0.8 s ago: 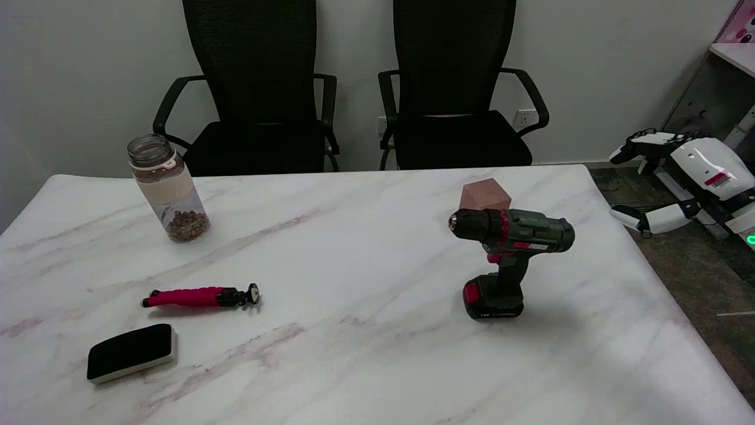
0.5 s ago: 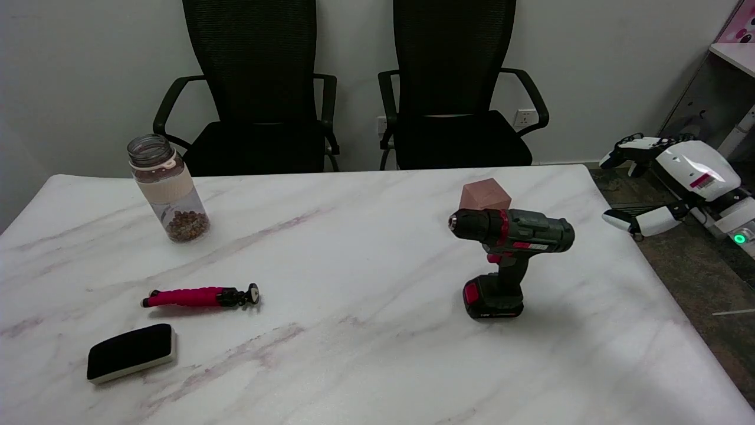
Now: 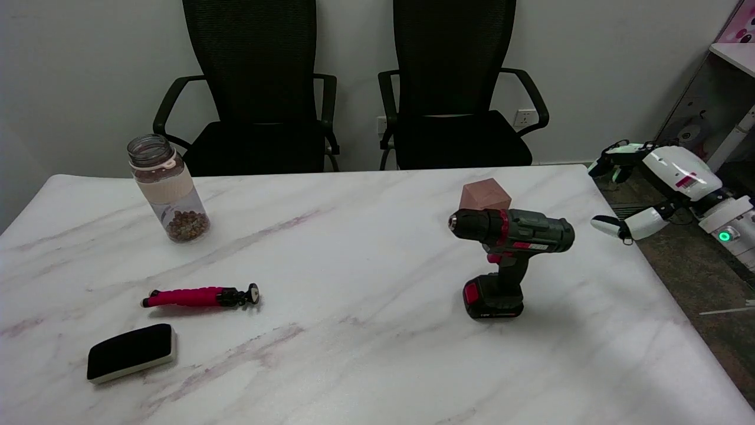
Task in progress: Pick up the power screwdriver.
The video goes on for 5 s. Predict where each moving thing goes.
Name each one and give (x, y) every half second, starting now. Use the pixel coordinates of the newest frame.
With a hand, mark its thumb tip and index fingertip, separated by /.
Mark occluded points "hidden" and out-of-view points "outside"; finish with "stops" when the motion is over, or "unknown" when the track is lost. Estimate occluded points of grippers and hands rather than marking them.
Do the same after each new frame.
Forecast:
white and black robot hand: (592, 221)/(589, 171) (591, 251)/(580, 164) (601, 267)/(569, 178) (606, 280)/(556, 190) (591, 283)/(538, 191) (574, 285)/(519, 196) (564, 287)/(506, 198) (555, 289)/(494, 199) (546, 290)/(481, 199) (543, 289)/(477, 201) (534, 290)/(472, 203)

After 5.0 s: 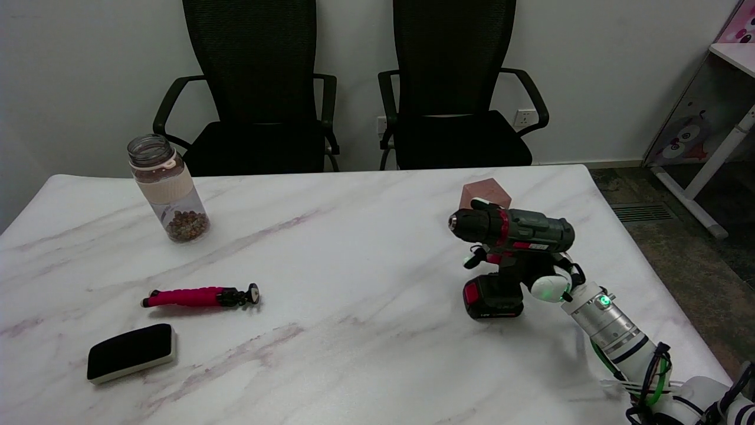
black and red power screwdriver: (508, 256) (507, 256) (505, 256) (503, 255) (497, 251) (495, 250) (489, 244) (483, 229) (479, 185) (473, 145) (467, 106)
white and black robot hand: (534, 290)/(472, 203) (507, 281)/(473, 230) (487, 274)/(475, 250) (486, 273)/(477, 250) (483, 262)/(459, 247) (474, 254)/(470, 240) (465, 247)/(465, 232) (457, 233)/(461, 217) (450, 188)/(458, 173) (443, 150)/(451, 133) (435, 111)/(444, 94)

